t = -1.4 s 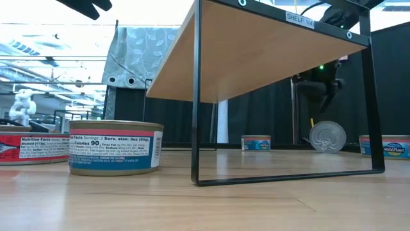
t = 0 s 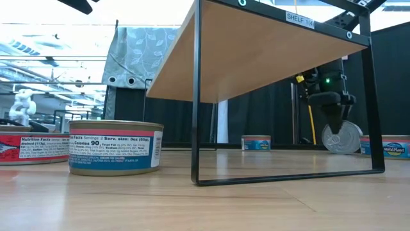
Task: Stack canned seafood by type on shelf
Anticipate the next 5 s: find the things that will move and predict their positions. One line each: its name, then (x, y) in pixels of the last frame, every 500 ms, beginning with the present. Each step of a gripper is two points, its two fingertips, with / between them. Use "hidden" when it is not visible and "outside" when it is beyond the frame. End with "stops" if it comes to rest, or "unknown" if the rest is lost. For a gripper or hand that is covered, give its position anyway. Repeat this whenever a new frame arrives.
red seafood can with silver lid: (342, 137) (323, 81) (304, 24) hidden hidden hidden hidden hidden hidden hidden hidden
robot's left gripper: (91, 13)/(99, 2) (94, 11)/outside (103, 2)/outside (108, 4)/outside (109, 3)/outside (108, 4)/outside (89, 10)/outside (61, 54)/(70, 49) (58, 56)/(67, 52) stops
robot's right gripper: (336, 136)/(340, 135) (326, 106)/(330, 111) (306, 25)/(304, 39) outside/(265, 16) (237, 36)/(236, 53) (230, 43)/(230, 69) (258, 39)/(253, 56) (259, 62)/(259, 63) (251, 61)/(251, 61) (236, 69)/(236, 69) (226, 78)/(226, 78)

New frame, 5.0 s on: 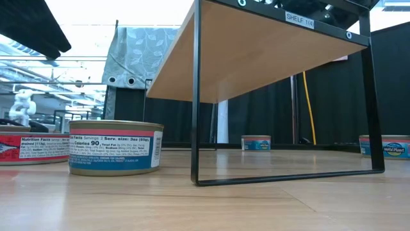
red-labeled tuna can: (29, 149) (30, 149) (30, 149) (31, 149) (33, 149) (17, 150) (13, 150) (13, 150) (14, 150) hidden hidden
robot's left gripper: (58, 58)/(67, 51) (35, 75)/(41, 71) outside outside outside outside outside outside outside outside outside
robot's right gripper: (226, 78)/(226, 78) (245, 64)/(245, 64) (288, 23)/(288, 23) (294, 20)/(294, 20) (295, 21)/(295, 21) (295, 22)/(295, 22) (297, 26)/(297, 26) stops

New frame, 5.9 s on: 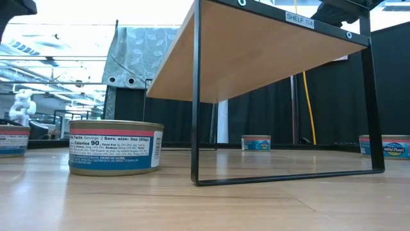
robot's left gripper: outside outside outside (42, 36)/(15, 27) outside outside outside outside outside outside outside
robot's right gripper: (302, 33)/(302, 33) (303, 35)/(303, 35) (305, 34)/(305, 34) (305, 18)/(305, 18) outside outside outside outside outside outside (244, 16)/(240, 3)

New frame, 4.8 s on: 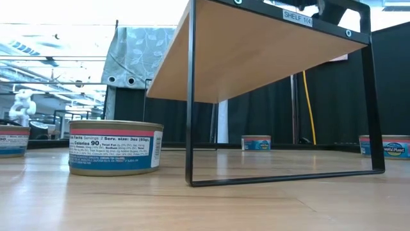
robot's right gripper: outside (241, 26)/(237, 13) (239, 34)/(233, 19) (240, 35)/(232, 16) (239, 22)/(229, 7) outside outside outside outside outside outside

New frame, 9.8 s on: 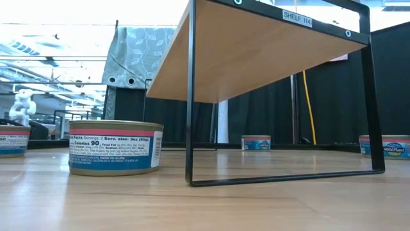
robot's left gripper: outside outside outside outside outside outside outside outside outside (81, 7)/outside (97, 30)/outside
robot's right gripper: outside (238, 19)/(234, 8) (230, 29)/(222, 14) (233, 8)/outside (235, 13)/(224, 8) outside (318, 23)/(308, 23) (290, 65)/(291, 64) (276, 76)/(276, 76) (270, 108)/(270, 108) (269, 135)/(269, 135)

